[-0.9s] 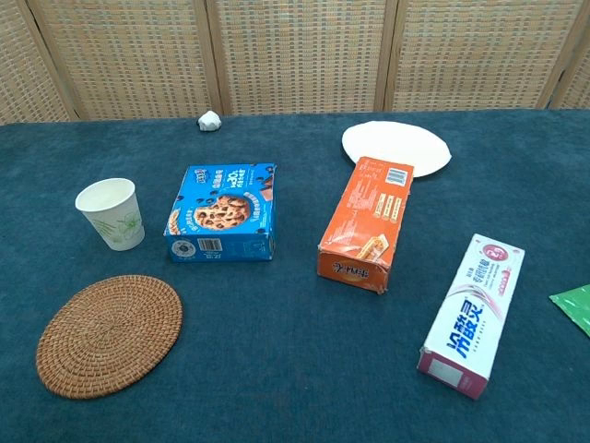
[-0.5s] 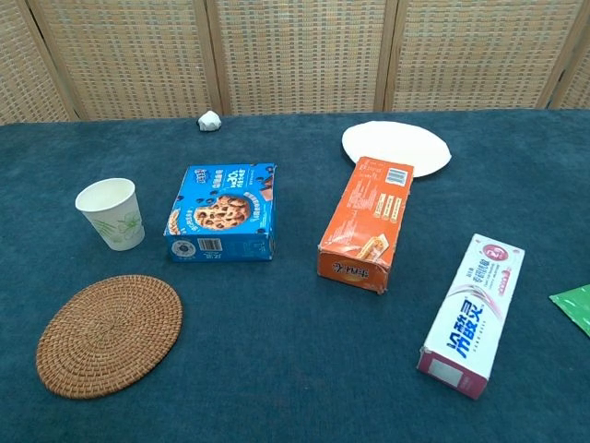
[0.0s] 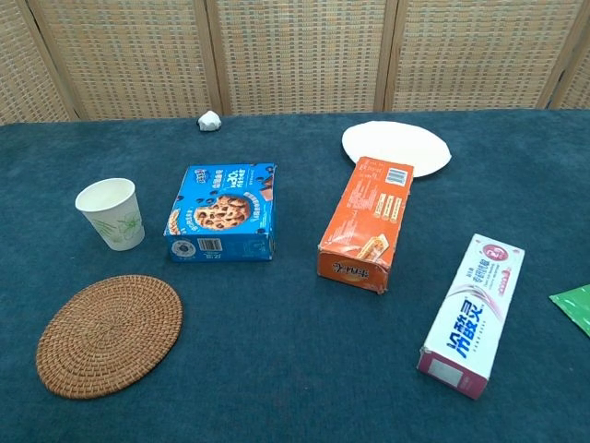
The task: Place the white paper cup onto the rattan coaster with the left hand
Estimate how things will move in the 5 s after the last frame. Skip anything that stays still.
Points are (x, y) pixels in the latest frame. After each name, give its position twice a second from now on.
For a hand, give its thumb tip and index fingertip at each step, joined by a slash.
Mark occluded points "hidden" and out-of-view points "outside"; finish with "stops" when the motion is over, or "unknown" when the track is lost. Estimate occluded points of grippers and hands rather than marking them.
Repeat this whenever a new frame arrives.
white paper cup: (112, 213) (112, 213) (112, 213) (112, 213) (112, 213) (112, 213) (112, 213) (104, 217) (95, 210) (79, 210) (62, 251)
left robot hand: outside outside outside (32, 186)/(92, 103) (56, 214)/(122, 137) (77, 234)/(143, 163) (93, 228)/(147, 175) (91, 229)/(129, 193) (83, 221)/(120, 191) (59, 223)/(108, 196) (34, 265)/(96, 238)

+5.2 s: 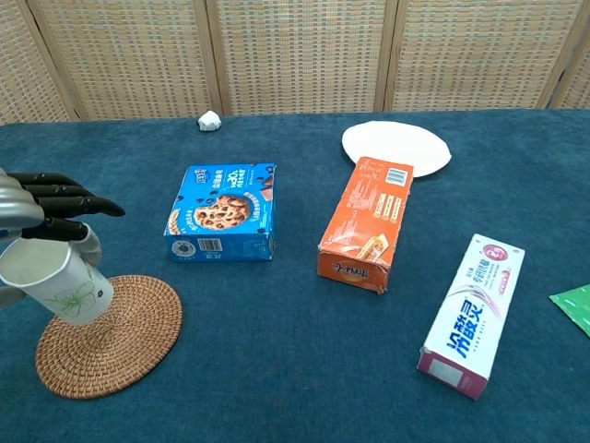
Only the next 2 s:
white paper cup: (55, 278) (77, 298) (88, 312) stops
left robot hand: (24, 293)/(91, 265) (46, 313)/(112, 284) (43, 312)/(143, 251) (36, 301)/(137, 234) outside

